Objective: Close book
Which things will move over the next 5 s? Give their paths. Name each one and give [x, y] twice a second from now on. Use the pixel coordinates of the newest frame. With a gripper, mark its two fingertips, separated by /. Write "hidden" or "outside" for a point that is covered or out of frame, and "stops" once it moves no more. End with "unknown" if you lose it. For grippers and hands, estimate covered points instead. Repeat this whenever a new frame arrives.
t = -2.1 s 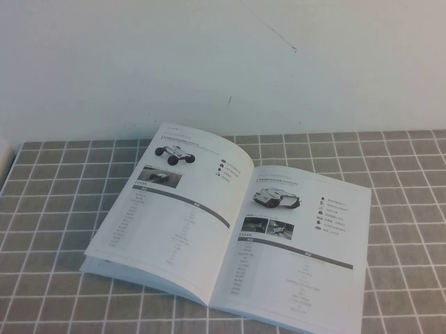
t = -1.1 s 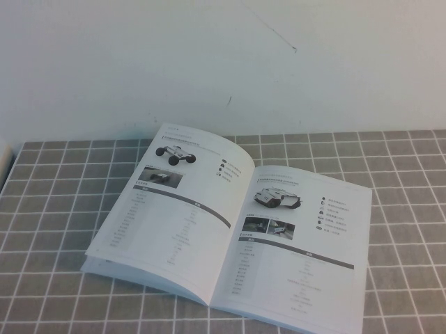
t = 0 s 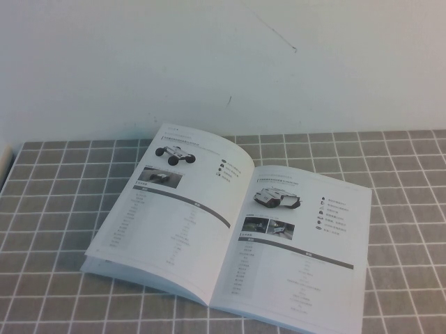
white softcover book: [230, 228] [230, 228] [230, 228] [230, 228] [230, 228] [230, 228] [230, 228] [230, 228] [230, 228] [230, 228] [244, 227]
left gripper: outside outside outside outside [85, 241]/[84, 232] [119, 260]/[120, 250] [116, 257]/[118, 248] [117, 200]/[117, 194] [108, 213]/[109, 207] [118, 214]/[119, 208] [148, 215]/[149, 210]
right gripper: outside outside outside outside [422, 237]/[417, 224] [342, 260]/[335, 250] [342, 277]/[336, 266] stops

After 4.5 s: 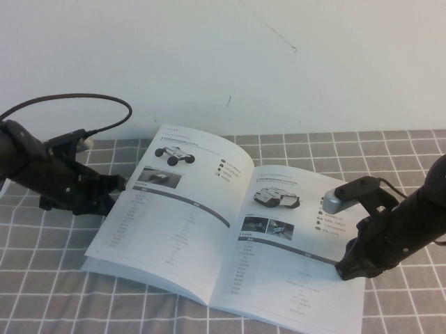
white softcover book: [230, 228] [244, 227] [264, 223] [279, 227] [288, 238] [297, 248] stops
left gripper: [118, 214]/[119, 208] [148, 215]/[149, 210] [187, 186]/[188, 180] [209, 145]/[209, 138] [215, 112]/[216, 102] [220, 78]/[222, 66] [98, 61]/[101, 46] outside outside outside outside
right gripper: [343, 278]/[337, 267] [343, 278]/[337, 267] [343, 278]/[337, 267] [339, 264]/[332, 253] [331, 240]/[325, 230] [324, 216]/[317, 207] [332, 246]/[325, 238] outside outside outside outside

